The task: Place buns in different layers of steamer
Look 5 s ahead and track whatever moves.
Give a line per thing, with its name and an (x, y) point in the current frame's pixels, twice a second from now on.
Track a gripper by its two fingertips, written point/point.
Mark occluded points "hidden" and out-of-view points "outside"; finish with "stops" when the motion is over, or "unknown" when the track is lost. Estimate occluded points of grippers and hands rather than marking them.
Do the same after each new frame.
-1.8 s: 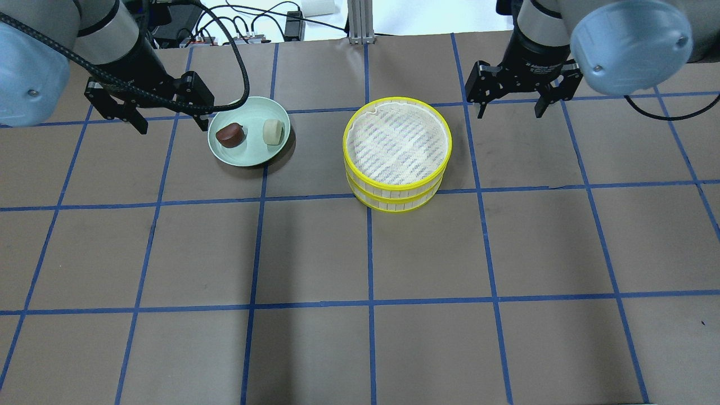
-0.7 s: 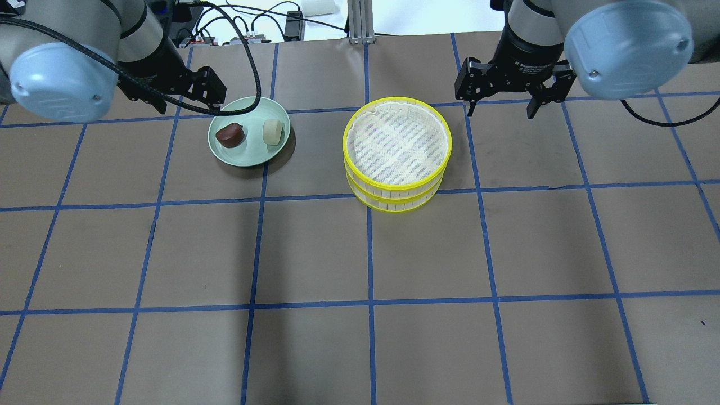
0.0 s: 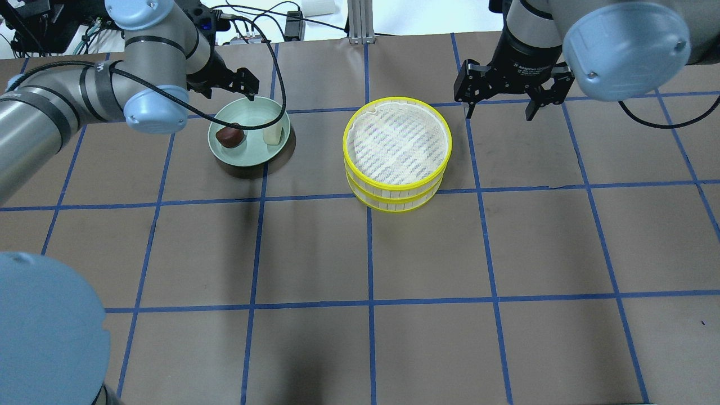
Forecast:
white bun: (272, 132) (272, 132) (272, 132) (272, 132) (270, 132) (264, 129) (252, 121) (248, 116) (264, 115) (309, 125) (356, 140)
yellow-rimmed steamer tray: (397, 149) (397, 149) (397, 149) (397, 149) (397, 149) (397, 147) (395, 143) (406, 134) (435, 124) (470, 120) (476, 123)
robot's left gripper: (230, 100)/(266, 100) (253, 112)/(284, 111) (258, 117)/(288, 117) (261, 120)/(286, 121) (264, 122)/(284, 123) (266, 121)/(272, 122) (253, 113)/(258, 113) (243, 105)/(246, 105) (262, 104)/(266, 103) (318, 109)/(321, 108) (370, 124)/(374, 123)
robot's right gripper: (470, 115)/(525, 117) (470, 116)/(525, 118) (468, 116)/(522, 119) (451, 106)/(499, 110) (433, 121)/(473, 127) (431, 136)/(460, 142) (441, 144)/(450, 145) (452, 140)/(456, 141) (485, 119)/(490, 119) (530, 113)/(534, 113) (534, 116)/(539, 116)

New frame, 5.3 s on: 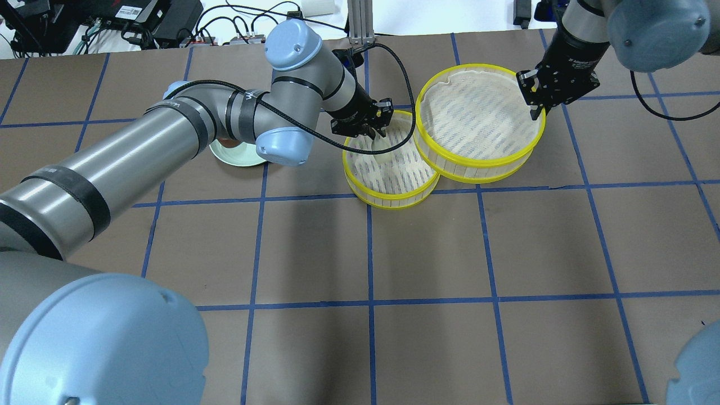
brown bun: (229, 135) (229, 135) (229, 135) (229, 135) (229, 135) (229, 135) (229, 135) (229, 135) (227, 131) (223, 123) (220, 116)
yellow-rimmed steamer tray: (479, 124) (480, 125) (480, 125) (480, 125) (479, 125) (463, 120) (440, 117) (402, 128) (395, 141) stops
robot's left gripper: (378, 134)/(383, 133) (365, 134)/(395, 121) (306, 111)/(344, 107) (242, 100)/(278, 106) (218, 115)/(247, 134) (217, 122)/(242, 144) (219, 114)/(243, 136) (224, 123)/(246, 142) (229, 128)/(238, 136) (226, 120)/(232, 123) (227, 110)/(231, 111)
robot's right gripper: (533, 117)/(538, 117) (533, 117)/(538, 117) (533, 117)/(538, 117) (533, 118)/(538, 118) (533, 118)/(537, 118) (519, 115)/(524, 115) (467, 119)/(472, 120) (446, 135)/(451, 136) (446, 143)/(450, 143) stops

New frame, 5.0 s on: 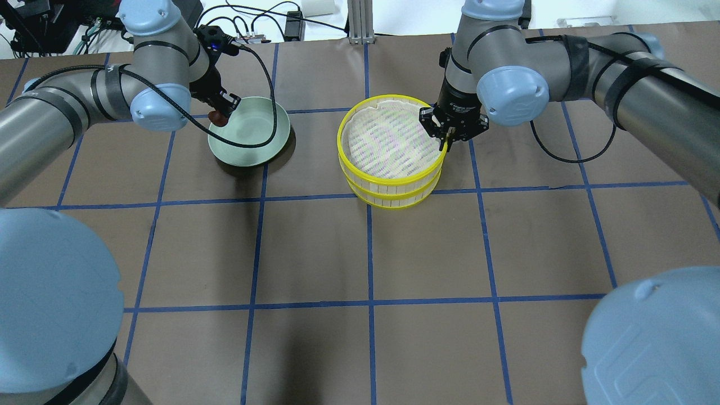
brown bun: (219, 116) (239, 106) (257, 103) (302, 104) (347, 131) (364, 134) stops
robot's left gripper: (227, 109)/(231, 111) (242, 101)/(247, 102) (264, 96)/(269, 96) (311, 101)/(315, 99) (352, 127)/(356, 124) (357, 130)/(367, 121) (343, 134)/(376, 104) (306, 118)/(345, 97) (228, 110)/(274, 106) (177, 120)/(229, 118) (161, 133)/(216, 130)
robot's right gripper: (442, 146)/(446, 146) (442, 141)/(446, 142) (442, 144)/(446, 145) (443, 144)/(447, 145) (442, 144)/(449, 145) (439, 138)/(461, 141) (478, 111)/(512, 114) (514, 104)/(555, 105) stops

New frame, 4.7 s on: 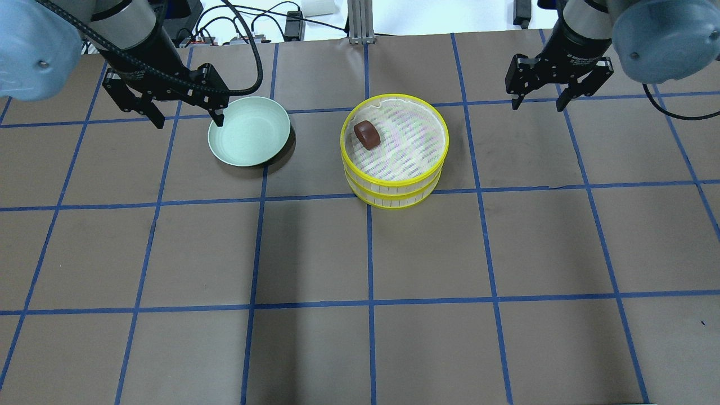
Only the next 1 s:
robot's left gripper: (168, 125)/(222, 123) (159, 136)/(215, 133) (155, 144)/(211, 141)

